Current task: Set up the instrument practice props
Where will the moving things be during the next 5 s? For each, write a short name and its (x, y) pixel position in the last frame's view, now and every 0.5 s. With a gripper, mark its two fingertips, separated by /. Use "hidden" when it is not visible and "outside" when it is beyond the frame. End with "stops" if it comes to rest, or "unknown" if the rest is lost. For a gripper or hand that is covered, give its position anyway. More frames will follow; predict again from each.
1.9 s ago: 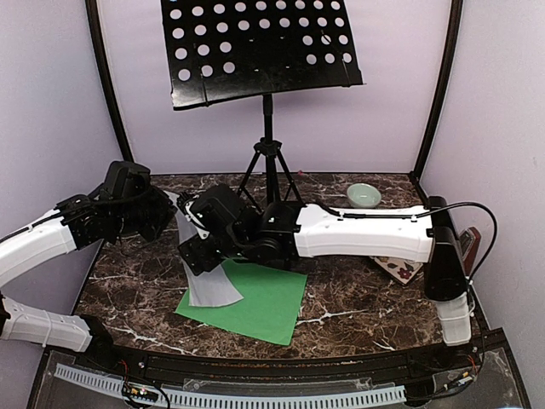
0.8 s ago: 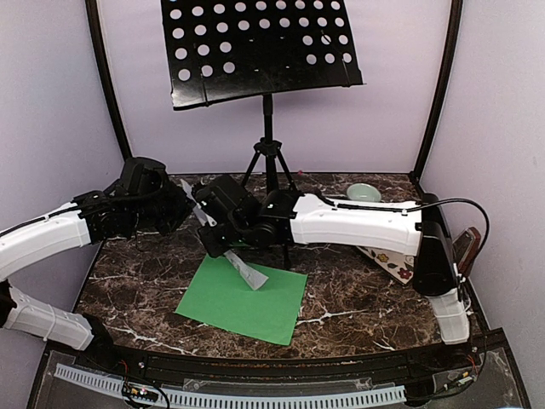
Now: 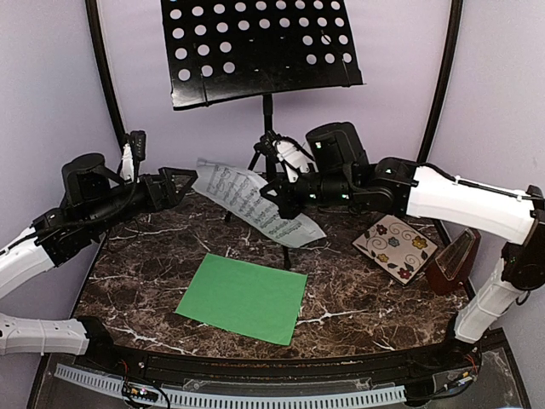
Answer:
white sheet music: (257, 204) (278, 234) (280, 257) (280, 266) (276, 263) (278, 253) (281, 240) (278, 241) (267, 258) (261, 238) (245, 185)
robot's left gripper: (174, 180)/(197, 175) (204, 194)/(212, 223) (225, 216)/(223, 249) (240, 241)/(238, 254) (236, 248)/(236, 249) (227, 229)/(227, 229) (232, 214)/(232, 240) (250, 234)/(250, 253) (250, 238)/(250, 240) (259, 248)/(259, 249) (222, 173)/(222, 173)
robot's right gripper: (262, 192)/(262, 192) (284, 221)/(284, 221) (281, 239)/(281, 239) (278, 247)/(278, 247) (286, 269)/(296, 231) (321, 249)/(336, 220) (320, 219)/(320, 219) (308, 228)/(308, 227) (303, 232)/(303, 232) (300, 232)/(300, 232) (301, 154)/(318, 134)

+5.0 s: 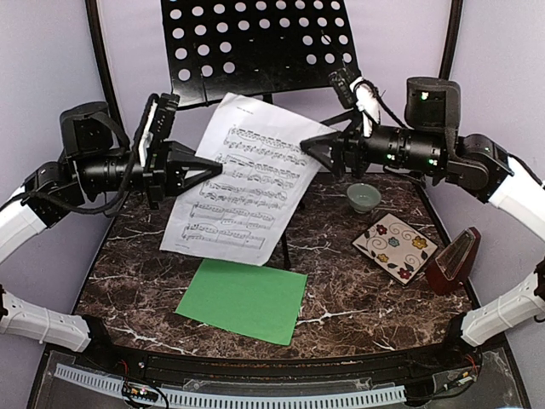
white sheet music: (244, 181) (187, 81) (151, 47) (138, 41) (130, 43) (123, 44) (123, 45) (129, 47) (126, 44) stops
robot's left gripper: (221, 168)/(221, 168) (151, 54)/(151, 54) (108, 18)/(108, 18) (95, 20)/(95, 19) (85, 20)/(85, 20) (81, 20)/(82, 20) (86, 18)/(86, 18) (95, 20)/(95, 20) (97, 18)/(97, 18) (86, 21)/(87, 21) (84, 22)/(85, 22)
robot's right gripper: (301, 146)/(319, 128) (268, 59)/(293, 55) (249, 32)/(274, 33) (215, 65)/(238, 63) (203, 66)/(226, 63) (198, 67)/(220, 64) (199, 64)/(216, 61) (189, 69)/(211, 66) (197, 72)/(204, 71) stops

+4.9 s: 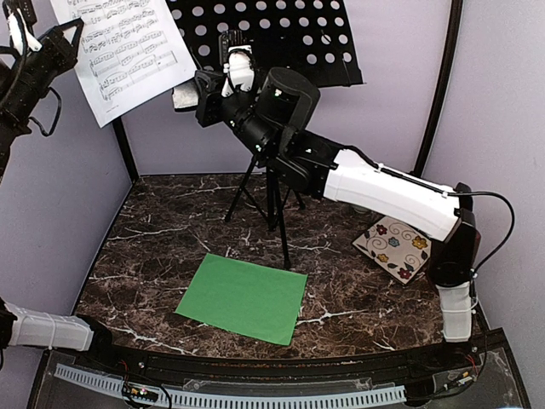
white sheet music: (122, 40) (145, 42) (179, 41) (196, 34) (208, 35) (214, 39) stops
robot's left gripper: (82, 22)/(82, 22) (105, 20)/(105, 20) (139, 16)/(139, 16) (155, 3)/(155, 3) (169, 5)/(169, 5) (179, 12)/(179, 12) (174, 14)/(178, 13) (147, 17)/(161, 13) (124, 58)/(142, 51) (151, 153)/(164, 147) (205, 202)/(215, 201)
robot's right gripper: (200, 74)/(201, 73) (200, 75)/(201, 75) (200, 76)/(201, 76) (201, 77)/(202, 76) (201, 77)/(202, 77) (201, 78)/(202, 77) (200, 79)/(206, 77) (192, 86)/(211, 78) (192, 84)/(234, 65) (217, 103)/(258, 78) (276, 194)/(303, 178)

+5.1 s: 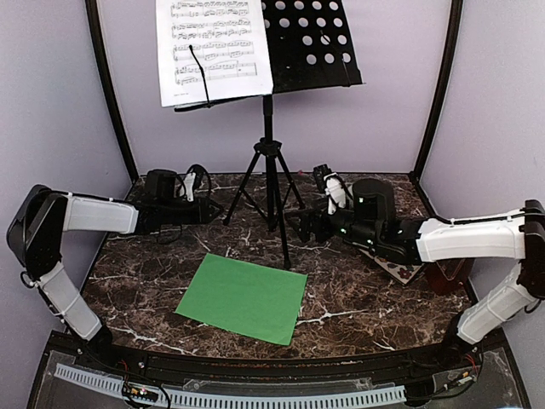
white sheet music: (214, 38) (214, 38) (214, 38) (210, 37) (206, 36) stops
green sheet music: (244, 297) (244, 297) (244, 297) (240, 301) (235, 304) (231, 307) (231, 307) (231, 307) (231, 307) (230, 309) (244, 319)
robot's left gripper: (215, 210)/(223, 210) (231, 216)/(236, 215) (238, 212)/(243, 212) (237, 210)/(241, 210) (240, 207)/(244, 207) (218, 207)/(225, 205) (204, 206)/(211, 205) (196, 213)/(203, 211) (197, 254)/(202, 252) (196, 257)/(202, 255) (198, 243)/(206, 242)
robot's right gripper: (285, 216)/(310, 204) (275, 237)/(297, 228) (270, 229)/(281, 225) (261, 232)/(267, 230) (245, 235)/(251, 233) (247, 235)/(261, 230) (282, 263)/(292, 263) (289, 274)/(295, 276) (283, 273)/(288, 275) (286, 277)/(286, 277) (298, 286)/(298, 286)

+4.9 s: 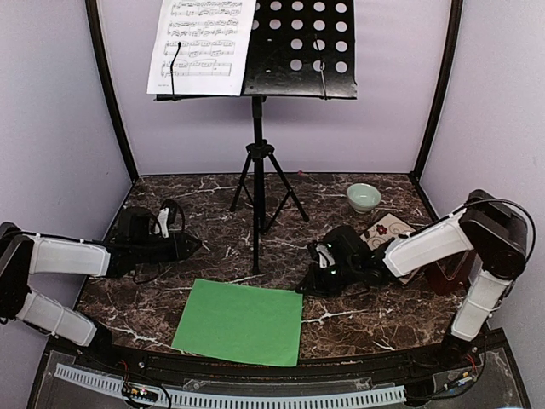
green sheet music: (241, 323) (270, 291) (285, 257) (296, 267) (294, 274) (290, 289) (301, 294) (276, 285) (269, 278) (278, 278) (278, 276)
robot's left gripper: (194, 245)/(202, 244) (221, 228)/(231, 240) (252, 221)/(257, 251) (266, 232)/(268, 264) (258, 215)/(259, 260) (243, 251)/(240, 276) (239, 256)/(239, 257) (240, 246)/(240, 246) (240, 230)/(240, 230) stops
robot's right gripper: (297, 289)/(297, 289) (301, 242)/(301, 242) (303, 226)/(303, 226) (304, 227)/(304, 227) (297, 241)/(297, 241) (296, 263)/(296, 263) (302, 283)/(298, 262) (322, 217)/(326, 196) (329, 212)/(328, 212) (321, 212)/(313, 215) (312, 216)/(300, 220)

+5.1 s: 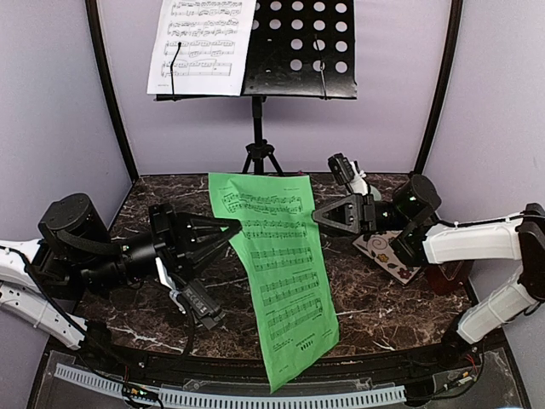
green sheet music: (278, 276) (272, 249) (277, 241) (295, 257) (284, 259) (278, 259) (270, 221) (272, 202) (272, 223) (270, 242) (268, 253)
robot's left gripper: (241, 226)/(241, 226) (236, 221)/(238, 238) (222, 206)/(225, 245) (221, 201)/(221, 243) (250, 218)/(249, 252) (255, 234)/(255, 234) (216, 180)/(216, 180) (209, 174)/(209, 177) (206, 161)/(218, 195) (249, 202)/(251, 236) (264, 234)/(264, 242)
robot's right gripper: (313, 216)/(302, 219) (306, 206)/(306, 206) (310, 186)/(310, 186) (300, 229)/(300, 229) (283, 244)/(283, 244) (285, 249)/(290, 226) (332, 226)/(347, 198) (344, 204)/(344, 204) (317, 213)/(317, 213) (303, 231)/(303, 231) (301, 238)/(301, 237)

